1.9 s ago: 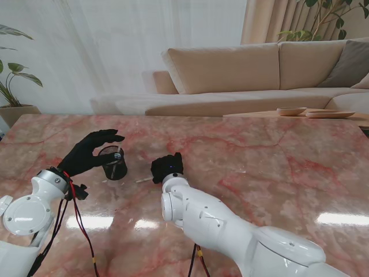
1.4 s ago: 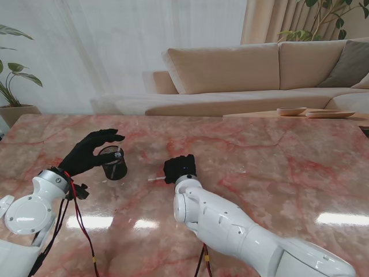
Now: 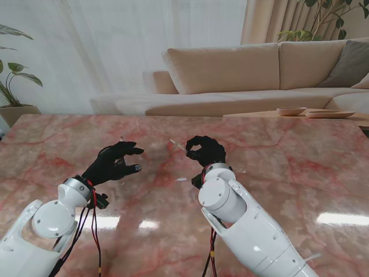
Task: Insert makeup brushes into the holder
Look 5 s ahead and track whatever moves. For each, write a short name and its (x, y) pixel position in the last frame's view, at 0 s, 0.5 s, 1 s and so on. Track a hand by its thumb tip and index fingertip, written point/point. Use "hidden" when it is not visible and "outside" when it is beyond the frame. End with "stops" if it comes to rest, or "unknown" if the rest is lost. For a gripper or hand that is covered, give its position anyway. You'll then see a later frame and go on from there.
slim pale makeup brush: (184, 149) (181, 149) (179, 148) (175, 151) (173, 156) (172, 158) (171, 158) (173, 156) (173, 155) (170, 153) (153, 145)
left robot hand: (141, 168)/(144, 151) (154, 169)/(158, 152) (167, 169)/(172, 154) (173, 170)/(176, 156) (174, 170)/(173, 157) (175, 170)/(172, 162) (175, 167)/(172, 162) (174, 166)/(172, 160) (173, 165)/(171, 159) (171, 163)/(169, 158) (154, 155)/(152, 150)
right robot hand: (187, 154)/(187, 148) (183, 153)/(184, 147) (180, 152)/(182, 146) (176, 155)/(178, 149) (173, 158)/(175, 152) (172, 160)/(174, 154) (172, 160)/(173, 154) (174, 159)/(176, 153) (174, 158)/(175, 150) (172, 160)/(168, 148) (174, 160)/(168, 147)

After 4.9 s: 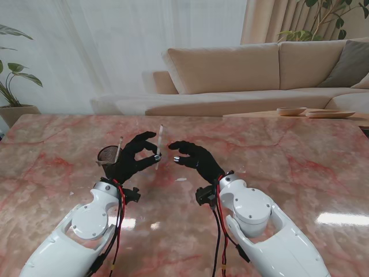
slim pale makeup brush: (159, 147) (128, 136) (102, 128) (101, 131) (104, 133) (106, 135) (109, 137) (111, 140) (110, 145) (111, 151) (117, 156)
left robot hand: (160, 158)/(158, 152) (130, 146)/(127, 141) (105, 138)/(101, 134) (104, 141)/(100, 137) (106, 142)/(102, 138) (109, 143)/(105, 140) (112, 145)/(108, 142) (113, 148)/(109, 145) (112, 152)/(109, 148) (111, 155)/(110, 150) (110, 155)/(111, 151)
right robot hand: (174, 159)/(168, 147) (173, 161)/(167, 149) (173, 163)/(168, 151) (178, 166)/(174, 155) (178, 169)/(174, 159) stops

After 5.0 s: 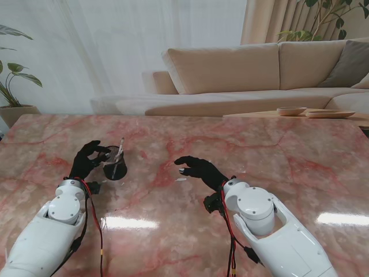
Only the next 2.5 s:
left robot hand: (110, 155)/(111, 151) (112, 153)/(114, 143) (115, 150)/(118, 136) (124, 153)/(129, 135) (146, 164)/(150, 145) (157, 170)/(163, 151)
right robot hand: (179, 171)/(174, 162) (184, 168)/(179, 157) (189, 166)/(184, 153) (197, 164)/(193, 148) (210, 162)/(206, 144) (217, 162)/(213, 141)

